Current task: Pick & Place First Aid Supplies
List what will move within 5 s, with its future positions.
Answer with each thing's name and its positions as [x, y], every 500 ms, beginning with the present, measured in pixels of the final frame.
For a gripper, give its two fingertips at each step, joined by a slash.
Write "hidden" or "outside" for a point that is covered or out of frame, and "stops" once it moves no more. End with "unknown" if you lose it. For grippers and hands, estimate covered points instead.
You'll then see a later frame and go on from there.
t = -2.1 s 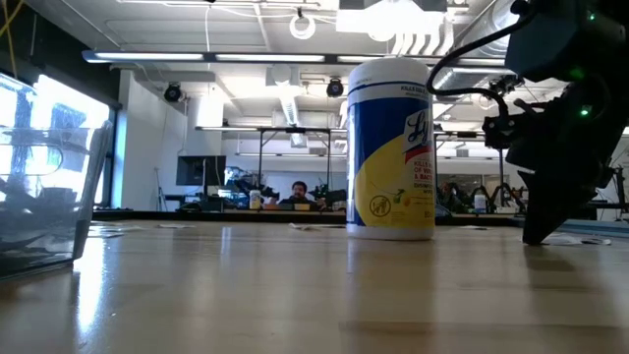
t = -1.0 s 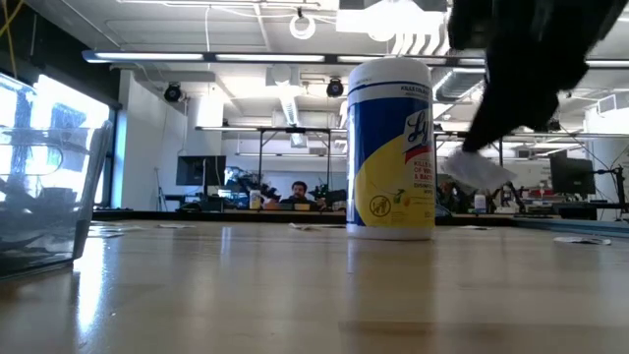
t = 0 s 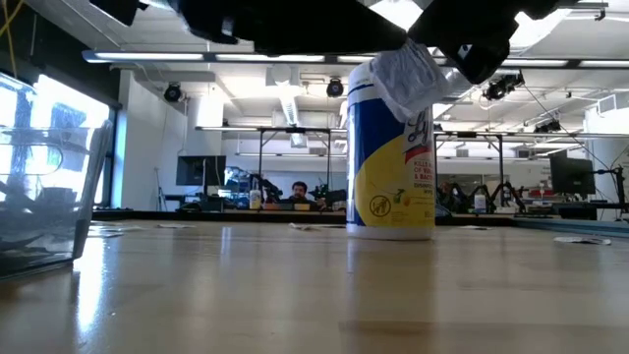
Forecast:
white gauze packet: [409, 81] [399, 82] [383, 57] [367, 26] hidden hidden hidden hidden hidden hidden hidden
robot's left gripper: [402, 45]/[401, 45] [410, 64]/[412, 67] [395, 93]/[395, 93] [312, 18]/[312, 18] outside outside outside outside outside outside [240, 8]/[239, 8]
robot's right gripper: [407, 41]/[407, 41] [404, 37]/[404, 37] [396, 5]/[396, 5] outside outside outside [408, 9]/[408, 9] [410, 12]/[409, 13] [478, 128]/[477, 128] [570, 191]/[576, 188] [563, 220]/[570, 218]

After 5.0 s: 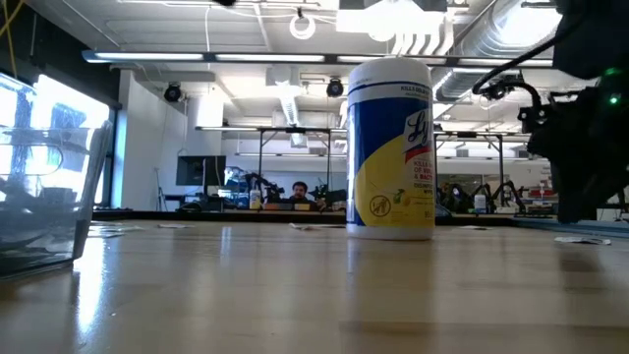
small printed wipe packet: [583, 240] [556, 242] [496, 248] [435, 254] [378, 253] [375, 253] [367, 251] [351, 221] [340, 152] [334, 131] [334, 139]
robot's left gripper: [240, 8]/[239, 8] outside outside [241, 21]/[233, 20] [250, 52]/[242, 49] [250, 46]/[242, 43] [263, 66]/[257, 66] [279, 116]/[276, 116] [314, 123]/[310, 124] [322, 120]/[318, 122] [316, 127]/[310, 131]
robot's right gripper: [563, 220]/[570, 218] [544, 244]/[549, 245] [506, 267]/[506, 266] [429, 275]/[425, 270] [356, 198]/[352, 196] [386, 254]/[382, 250] [391, 289]/[386, 282] [370, 258]/[370, 258] [346, 147]/[346, 147] [339, 130]/[339, 130] [344, 136]/[344, 136]

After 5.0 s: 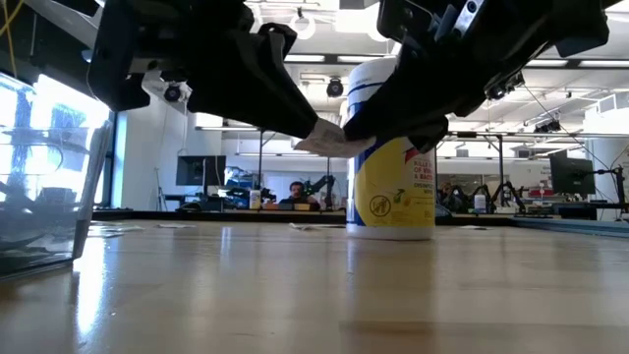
small printed wipe packet: [334, 139] [327, 130] [314, 151] hidden hidden hidden hidden hidden hidden hidden hidden
clear plastic bin: [45, 197] [45, 197] [45, 197] [34, 186] stops
robot's left gripper: [316, 127]/[310, 131] [328, 121]/[323, 125] [320, 131]/[320, 132] outside outside outside outside outside [160, 50]/[146, 49] [189, 60]/[187, 62] [158, 148]/[163, 152]
robot's right gripper: [344, 136]/[344, 136] [334, 116]/[334, 117] [324, 99]/[324, 101] [336, 9]/[336, 23] [344, 42]/[344, 51] [343, 48]/[344, 56] [342, 51]/[343, 58] [342, 51]/[343, 58] [343, 49]/[344, 55] [343, 48]/[344, 55] [348, 43]/[347, 51]

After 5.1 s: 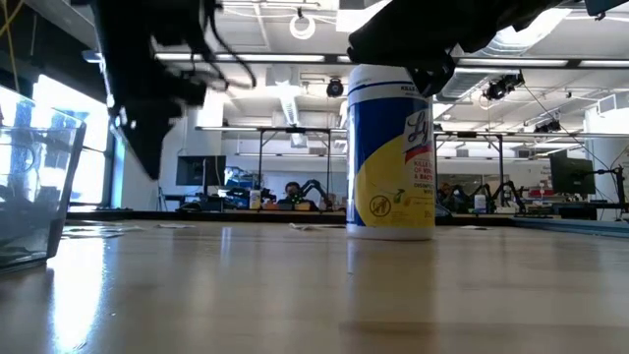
flat white packet: [116, 229] [116, 229] [116, 229] [128, 182] [141, 135] hidden hidden hidden hidden hidden hidden
green-edged white packet: [94, 224] [94, 224] [94, 224] [94, 224] [94, 224] [94, 224] [94, 224] [94, 224] [94, 224] [94, 224] [114, 215]
robot's left gripper: [150, 170]/[156, 174] [131, 213]/[139, 216] [134, 225]/[143, 228] [157, 217]/[157, 217] [173, 146]/[173, 146] outside outside [120, 100]/[97, 92] [157, 127]/[160, 129] [130, 185]/[141, 188] [111, 211]/[124, 215]
robot's right gripper: [350, 44]/[348, 53] [353, 43]/[352, 52] [353, 44]/[352, 52] [359, 45]/[357, 53] [354, 53]/[353, 60] [355, 58]/[354, 65] [358, 64]/[357, 71] [360, 61]/[359, 68] [356, 66]/[355, 72] stops

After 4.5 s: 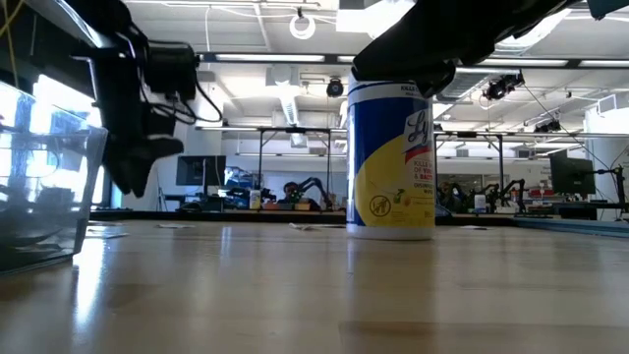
green-edged white packet: [94, 224] [114, 215] [133, 206] [152, 198] [62, 76] hidden hidden hidden hidden hidden hidden
robot's left gripper: [130, 185]/[141, 188] [111, 211]/[124, 215] [112, 222]/[115, 222] [176, 168]/[176, 168] outside outside outside outside [2, 128]/outside [30, 135]/[7, 124] [114, 85]/[105, 79]

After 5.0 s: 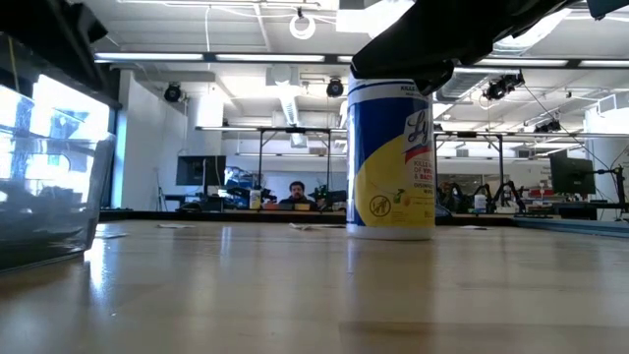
flat white packet: [99, 235] [99, 235] [99, 235] [99, 235] [99, 235] [95, 216] [88, 144] hidden hidden hidden hidden
robot's left gripper: [114, 85]/[105, 79] [123, 162]/[126, 162] [96, 213]/[100, 215] [98, 225]/[103, 226] [92, 226]/[96, 227] [101, 215]/[101, 215] [79, 95]/[79, 95] outside outside outside outside

